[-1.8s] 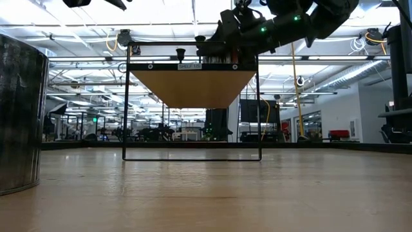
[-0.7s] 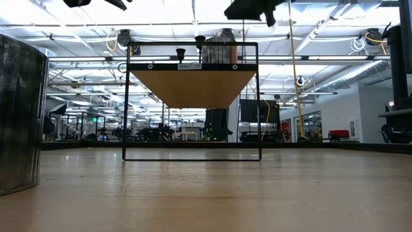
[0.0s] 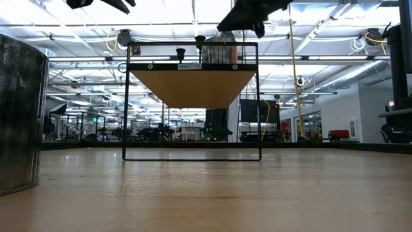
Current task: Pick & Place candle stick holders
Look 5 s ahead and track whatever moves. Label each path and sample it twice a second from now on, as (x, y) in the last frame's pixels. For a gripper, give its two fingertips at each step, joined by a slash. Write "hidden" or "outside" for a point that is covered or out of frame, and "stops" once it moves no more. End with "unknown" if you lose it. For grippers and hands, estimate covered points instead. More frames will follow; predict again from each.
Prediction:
robot's left gripper: (130, 14)/(135, 7) (132, 16)/(137, 10) (133, 16)/(138, 10) (134, 16)/(139, 9) (134, 16)/(139, 9) (134, 15)/(138, 9) (129, 9)/(133, 1) (100, 1)/outside (16, 48)/(19, 36) (13, 49)/(18, 38) outside/(5, 67)
robot's right gripper: (218, 30)/(218, 30) (217, 47)/(217, 47) (215, 42)/(215, 42) (216, 48)/(216, 48) (217, 52)/(217, 52) (215, 42)/(215, 42) (253, 6)/(253, 6) outside outside (320, 27)/(316, 34) (325, 19)/(318, 32)

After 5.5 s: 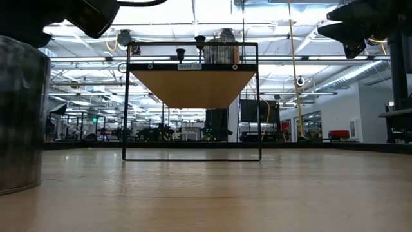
ribbed metal candle holder with orange patch: (11, 114) (21, 102) (45, 27) (121, 0) (147, 18) (162, 46) (172, 52) (176, 53) (174, 55) stops
robot's left gripper: outside/(2, 86) outside (31, 26)/(31, 26) outside (133, 17)/(133, 17) (154, 49)/(154, 49) (161, 55)/(161, 55) (164, 57)/(165, 57) (163, 58)/(167, 56) (163, 55)/(172, 50) (141, 32)/(148, 28)

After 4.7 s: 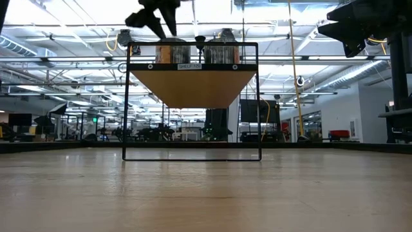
robot's left gripper: (166, 43)/(174, 37) (137, 22)/(141, 20) outside outside (126, 9)/(126, 8) (97, 34)/(96, 32) (96, 38)/(95, 34) (97, 39)/(96, 36) (95, 42)/(95, 38) stops
robot's right gripper: (325, 19)/(318, 32) (325, 19)/(318, 32) outside/(319, 14) outside outside outside outside outside outside outside outside

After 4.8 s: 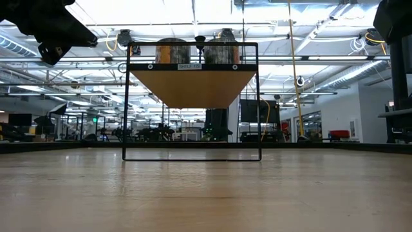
mottled grey metal candle holder: hidden hidden hidden (274, 2) (209, 9) (205, 20) (201, 31) (199, 40) stops
robot's left gripper: (95, 42)/(95, 38) (95, 43)/(94, 40) (93, 56)/(92, 53) (95, 58)/(94, 55) (95, 57)/(94, 54) (95, 56)/(94, 53) (95, 55)/(94, 51) stops
robot's right gripper: outside outside (387, 8)/(387, 9) outside (214, 4)/(214, 4) (208, 25)/(208, 25) (204, 38)/(204, 38) (203, 38)/(203, 38) (197, 37)/(197, 38) (196, 17)/(197, 18) outside

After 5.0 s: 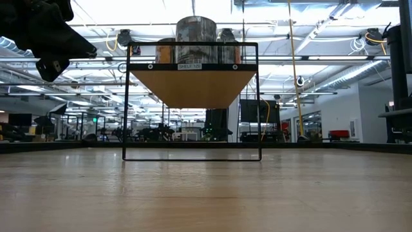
robot's left gripper: (94, 53)/(93, 49) (105, 36)/(104, 32) (112, 30)/(110, 27) (87, 31)/(84, 27) (81, 36)/(78, 33) (82, 40)/(79, 37) (83, 48)/(80, 45) (83, 52)/(80, 49) stops
robot's right gripper: outside outside (311, 12)/(311, 12) (319, 18)/(319, 18) (330, 16)/(330, 16) (340, 29)/(339, 29) (337, 63)/(337, 63) stops

